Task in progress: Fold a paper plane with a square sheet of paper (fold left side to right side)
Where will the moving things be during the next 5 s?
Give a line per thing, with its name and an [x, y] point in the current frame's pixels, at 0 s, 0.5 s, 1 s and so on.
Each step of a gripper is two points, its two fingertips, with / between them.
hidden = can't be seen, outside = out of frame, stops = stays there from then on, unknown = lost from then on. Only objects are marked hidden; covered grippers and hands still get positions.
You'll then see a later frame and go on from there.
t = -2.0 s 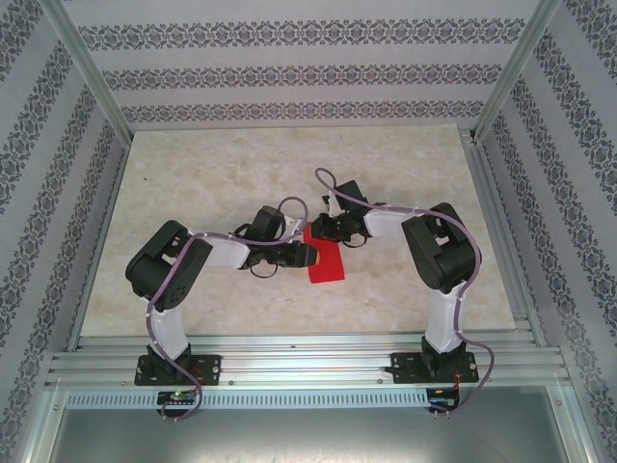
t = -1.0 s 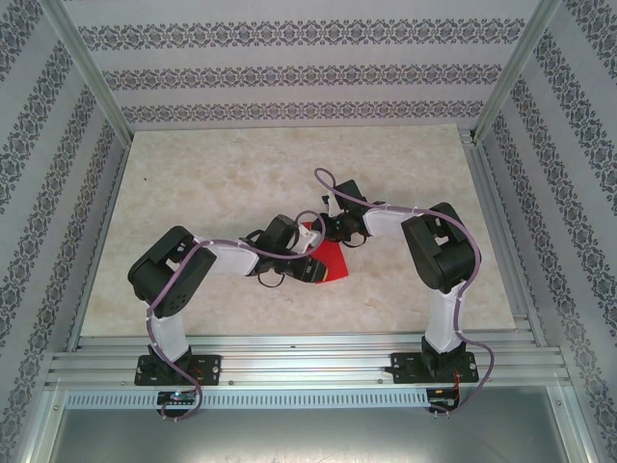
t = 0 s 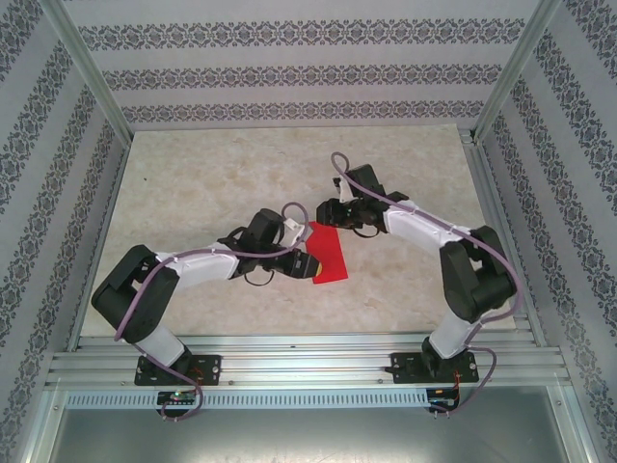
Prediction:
robot's left gripper: [313, 269]/[321, 271] [315, 259]/[325, 261] [312, 259]/[324, 263] [321, 263]/[335, 275] [327, 263]/[344, 279] [328, 262]/[345, 278] [335, 265]/[339, 269] [330, 271]/[331, 272] [323, 262]/[323, 262] [316, 253]/[317, 253] [309, 250]/[311, 251]
robot's right gripper: [318, 219]/[328, 221] [341, 259]/[352, 263] [338, 261]/[344, 264] [338, 262]/[341, 264] [336, 260]/[338, 261] [335, 259]/[339, 263] [334, 255]/[337, 259] [337, 246]/[346, 254] [341, 256]/[349, 262] [328, 272]/[331, 273] [325, 277]/[327, 278]

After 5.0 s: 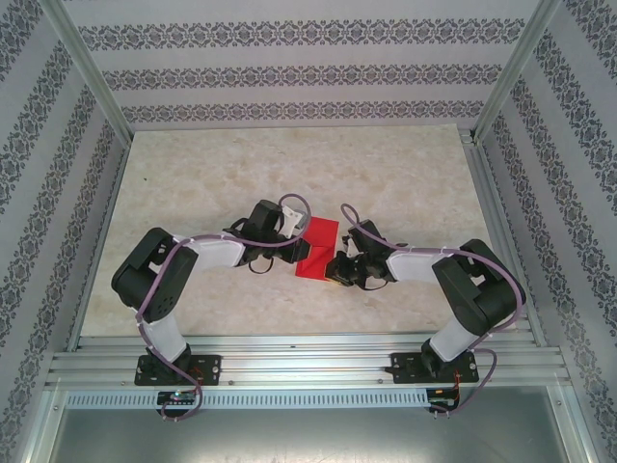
robot's left gripper: [309, 250]/[310, 251] [305, 252]/[307, 252] [306, 251]/[308, 252] [305, 250]/[307, 250] [304, 248]/[306, 249] [304, 248]/[306, 249] [305, 248]/[306, 249] [305, 248]/[306, 248] [305, 248]/[305, 248] [304, 247]/[307, 247] [293, 251]/[296, 252]
robot's right gripper: [325, 277]/[327, 278] [324, 276]/[326, 277] [324, 276]/[326, 277] [324, 276]/[326, 278] [323, 276]/[326, 277] [323, 275]/[327, 277] [314, 251]/[317, 252] [308, 250]/[311, 252] [309, 252]/[312, 254] stops

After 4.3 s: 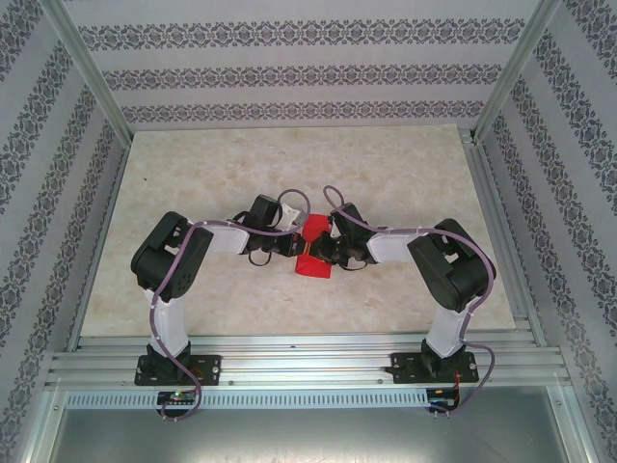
robot's left gripper: [305, 248]/[305, 248] [290, 243]/[294, 244] [303, 262]/[305, 263] [302, 267]/[305, 267] [301, 269]/[304, 269] [302, 269]/[304, 269] [302, 269]/[303, 270] [302, 269]/[304, 270] [302, 269]/[304, 270] [302, 269]/[305, 270] [297, 276]/[299, 276]
robot's right gripper: [310, 254]/[313, 256] [311, 255]/[313, 256] [311, 255]/[313, 256] [311, 255]/[313, 256] [314, 252]/[316, 253] [310, 259]/[311, 260] [308, 262]/[309, 262] [322, 248]/[323, 249] [331, 241]/[332, 241] [316, 254]/[317, 254] [314, 254]/[315, 255]

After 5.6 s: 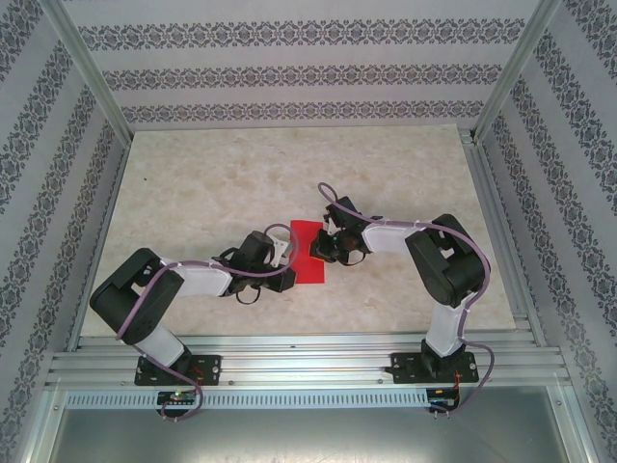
red folded paper: [308, 252] [308, 250] [309, 248] [309, 248] [309, 248] [310, 246] [320, 216] [321, 190] [316, 188] [313, 200] [310, 226]
robot's left gripper: [291, 280]/[294, 281] [284, 286]/[287, 287] [275, 270]/[287, 271] [292, 260]/[302, 259] [296, 255]/[299, 255] [294, 254]/[297, 253] [271, 219]/[288, 212] [303, 213]/[311, 207] [310, 214]/[311, 214] [301, 221]/[302, 221] [295, 250]/[297, 253]
robot's right gripper: [312, 255]/[314, 256] [313, 253]/[315, 254] [320, 237]/[327, 240] [328, 249]/[337, 254] [316, 248]/[324, 253] [310, 247]/[312, 249] [327, 214]/[327, 214] [327, 189]/[327, 189] [323, 191]/[323, 192] [382, 202]/[392, 208] [410, 237]/[423, 244]

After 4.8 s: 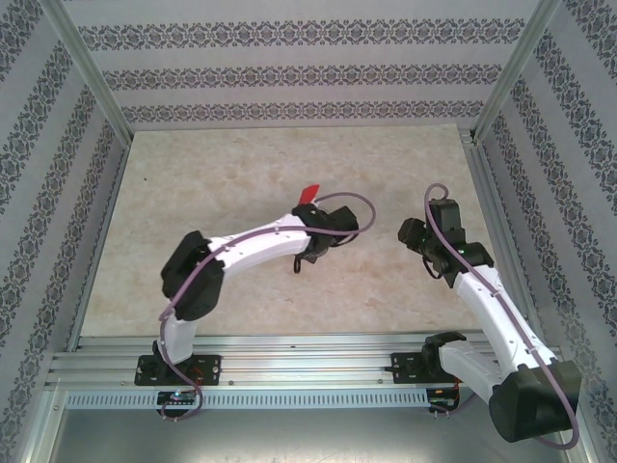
red folded paper: [309, 216] [311, 242] [311, 247] [311, 246] [304, 246] [302, 246] [299, 246] [300, 244] [301, 243] stops
robot's left gripper: [290, 241]/[291, 241] [304, 260]/[315, 269] [279, 225]/[299, 224] [251, 233]/[273, 226] [242, 230]/[265, 223] [247, 241]/[267, 234] [262, 250]/[280, 240] [265, 253]/[282, 243] [273, 249]/[284, 241] [287, 247]/[296, 242] [295, 249]/[298, 247]
robot's right gripper: [405, 229]/[418, 236] [415, 245]/[427, 253] [355, 246]/[369, 254] [321, 234]/[345, 243] [305, 231]/[329, 238] [294, 227]/[317, 230] [298, 222]/[309, 224] [304, 223]/[314, 225] [304, 223]/[313, 225] [304, 223]/[313, 225] [313, 223]/[330, 222]

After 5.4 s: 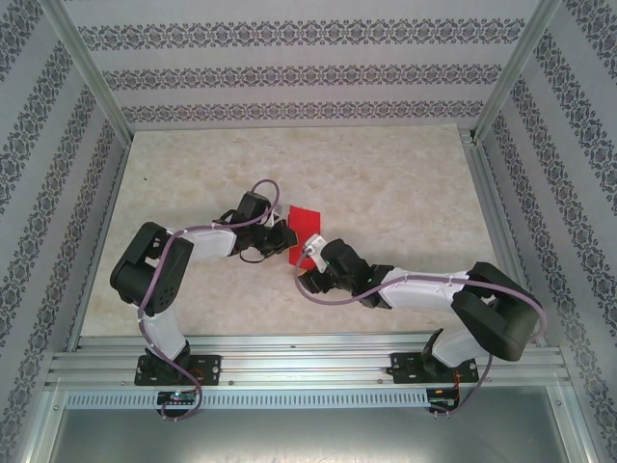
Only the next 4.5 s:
robot's left gripper: [297, 244]/[298, 244] [296, 246]/[297, 245] [285, 245]/[294, 240] [279, 213]/[288, 209] [301, 224]/[308, 222] [302, 229]/[308, 227] stops
robot's right gripper: [302, 274]/[318, 259] [287, 265]/[299, 251] [294, 261]/[294, 261] [293, 263]/[293, 263] [294, 264]/[294, 264] [298, 259]/[298, 259] [307, 249]/[307, 249] [306, 251]/[306, 251] stops

